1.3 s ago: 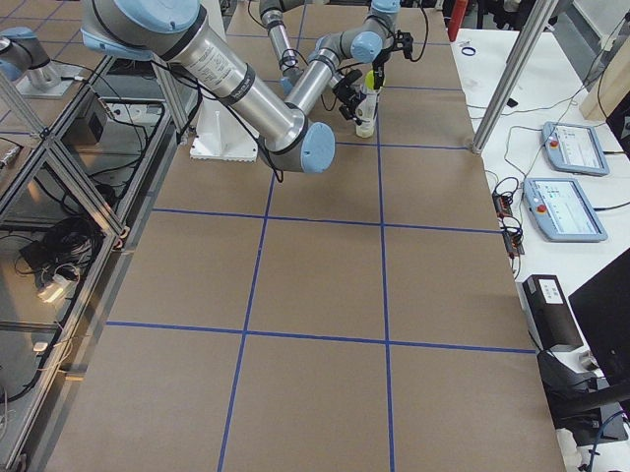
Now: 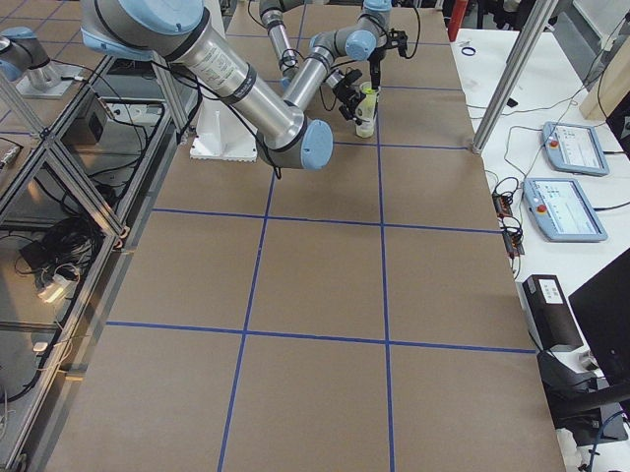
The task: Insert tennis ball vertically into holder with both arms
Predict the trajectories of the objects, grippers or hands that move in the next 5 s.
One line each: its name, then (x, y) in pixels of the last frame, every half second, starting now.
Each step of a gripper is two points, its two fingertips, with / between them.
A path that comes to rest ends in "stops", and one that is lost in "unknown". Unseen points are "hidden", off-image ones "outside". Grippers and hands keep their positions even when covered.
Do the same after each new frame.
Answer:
yellow tennis ball: (368, 91) (366, 104) (365, 113) (365, 113) (365, 113) (365, 113) hidden hidden hidden hidden (365, 113)
robot's left gripper: (372, 114)/(360, 125) (372, 114)/(360, 125) (371, 110)/(358, 121) (366, 105)/(354, 116) (347, 102)/(333, 111) (329, 86)/(314, 93) (346, 63)/(333, 72) (374, 29)/(366, 39) (384, 9)/(377, 19) (384, 0)/(379, 11) outside/(380, 6)
robot's right gripper: (372, 73)/(374, 90) (371, 69)/(373, 87) (371, 68)/(373, 87) (372, 68)/(373, 87) (376, 69)/(377, 88) (385, 72)/(386, 92) (389, 98)/(390, 121) (390, 160)/(397, 184) (393, 231)/(405, 257) (392, 260)/(401, 290) (388, 271)/(396, 303)

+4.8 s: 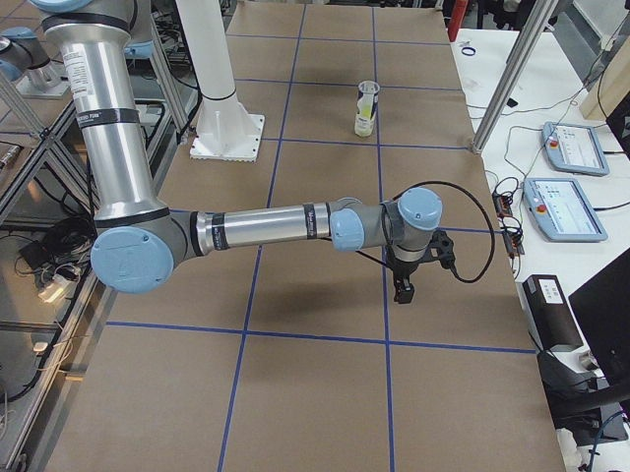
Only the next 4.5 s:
robot's left gripper: outside/(379, 9) outside/(376, 8) outside/(369, 9) outside/(367, 0) outside/(358, 4) stops
robot's right gripper: (391, 267)/(399, 298) (385, 274)/(392, 306) (378, 283)/(384, 315) (374, 288)/(379, 321) (364, 297)/(365, 331) (362, 298)/(363, 333) (366, 287)/(369, 321) (364, 288)/(366, 322) stops

